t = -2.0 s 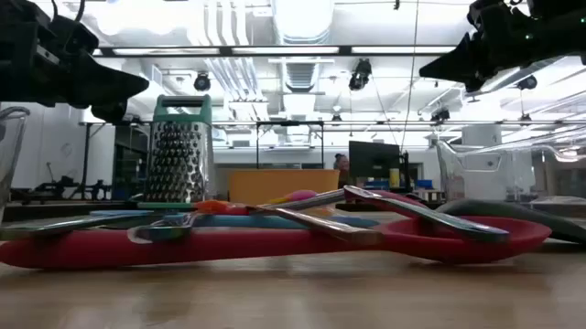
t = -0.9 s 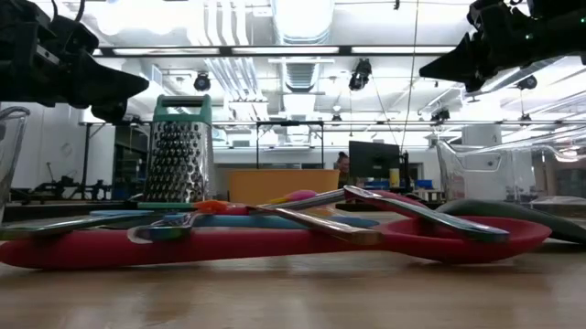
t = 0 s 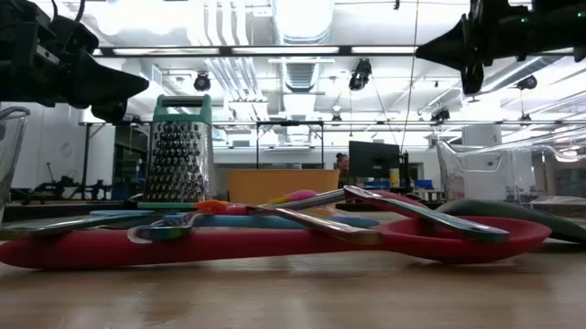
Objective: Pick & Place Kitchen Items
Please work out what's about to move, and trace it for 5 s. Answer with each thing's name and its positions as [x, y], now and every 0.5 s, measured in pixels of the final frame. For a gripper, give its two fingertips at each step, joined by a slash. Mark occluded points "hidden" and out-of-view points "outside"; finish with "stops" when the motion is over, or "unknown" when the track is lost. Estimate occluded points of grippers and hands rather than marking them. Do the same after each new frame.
iridescent blue table knife: [424, 211] [424, 211] [424, 211] [424, 211] [424, 211] [424, 211] [429, 211] [434, 209] [426, 203] [405, 92] [517, 66]
robot's right gripper: [413, 54]/[413, 54] [387, 59]/[387, 60] [356, 62]/[365, 77] [337, 97]/[364, 114] [364, 173]/[395, 177] [377, 211]/[404, 208] [386, 221]/[401, 218] [390, 222]/[394, 221] [384, 205]/[385, 205] [383, 94]/[383, 94] [493, 76]/[493, 76]

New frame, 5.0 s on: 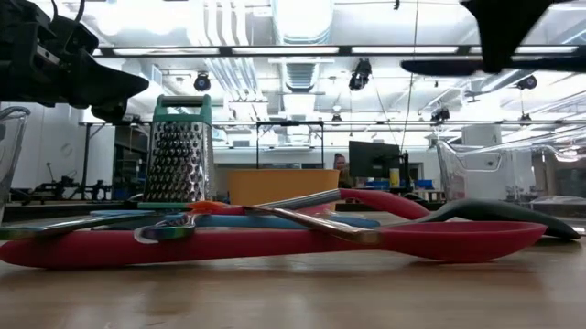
iridescent blue table knife: [517, 66] [564, 122] [570, 159] [570, 176] [563, 184] hidden hidden hidden hidden hidden hidden
robot's right gripper: [493, 76]/[493, 76] [569, 130]/[570, 130] [584, 169]/outside outside outside outside [417, 58]/[431, 68] [310, 71]/[341, 102] [258, 159]/[308, 188] [264, 204]/[305, 211] [272, 219]/[307, 223]

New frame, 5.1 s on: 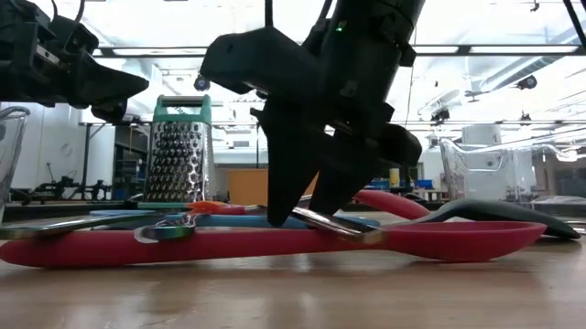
copper table knife: [317, 221] [339, 211] [344, 172] [368, 77] [425, 25] [530, 57] [564, 123] [566, 154] [568, 157] hidden hidden
robot's right gripper: [276, 222]/[308, 226] [291, 219]/[299, 220] [307, 179]/[312, 180] [353, 82]/[356, 82] [402, 38]/[407, 39] [501, 76]/[506, 76] [561, 144]/[564, 142] [580, 180]/[582, 179] [584, 183]/outside [545, 138]/[558, 137] [403, 55]/[424, 79]

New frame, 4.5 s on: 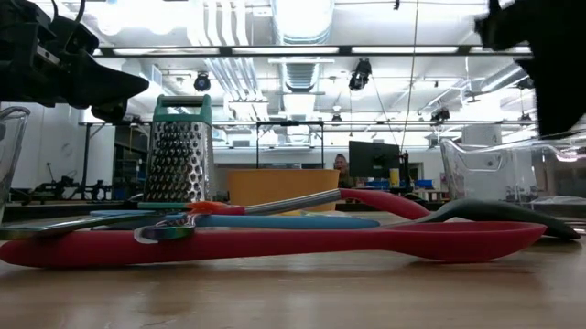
purple table knife with sticker: [176, 225] [176, 225] [176, 225] [176, 225] [176, 225] [189, 223] [221, 218] [258, 215] [309, 176] [396, 94] [492, 43]
black-handled utensil: [476, 217] [476, 217] [476, 217] [476, 217] [476, 217] [483, 216] [502, 215] [513, 214] stops
robot's right gripper: [545, 138]/[558, 137] [403, 55]/[424, 79] [284, 46]/[306, 81] [223, 133]/[263, 154] [173, 188]/[226, 197] [177, 221]/[227, 226] [198, 230]/[219, 231] [219, 224]/[229, 224] [275, 195]/[282, 195] [380, 109]/[384, 109] [453, 63]/[457, 63]

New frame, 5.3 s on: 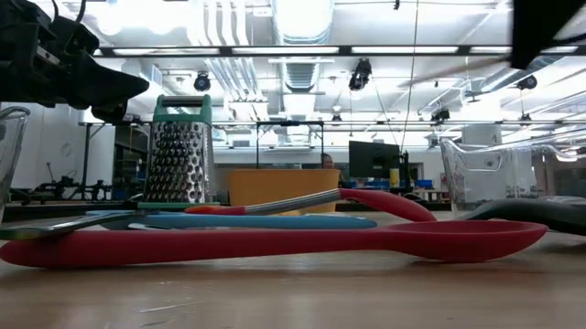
purple table knife with sticker: [540, 50] [572, 101] [572, 149] [572, 165] hidden hidden hidden hidden hidden hidden hidden
iridescent green table knife: [79, 223] [79, 223] [79, 223] [79, 223] [79, 223] [79, 223] [79, 223] [79, 223] [79, 223] [79, 223] [93, 222]
robot's right gripper: [520, 68]/[523, 68] outside outside outside outside [556, 113]/[562, 114] [307, 21]/[310, 26] [153, 119]/[177, 131] [98, 170]/[163, 189] [99, 212]/[159, 223] [116, 222]/[153, 227]

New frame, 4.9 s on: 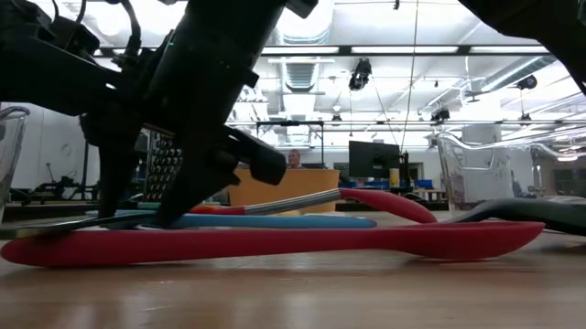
iridescent green table knife: [79, 224] [148, 214] [227, 163] [305, 112] [349, 55] [422, 28] [526, 64] [563, 126] [571, 160] hidden hidden
blue silicone spatula: [232, 221] [191, 221] [201, 221] [210, 221] stops
robot's right gripper: [109, 221]/[155, 227] [127, 214]/[131, 215] [162, 213]/[164, 213] [257, 136]/[258, 136] [332, 68]/[333, 68] [382, 41]/[382, 41] [505, 76]/[505, 76] [574, 131]/[574, 131] outside outside outside

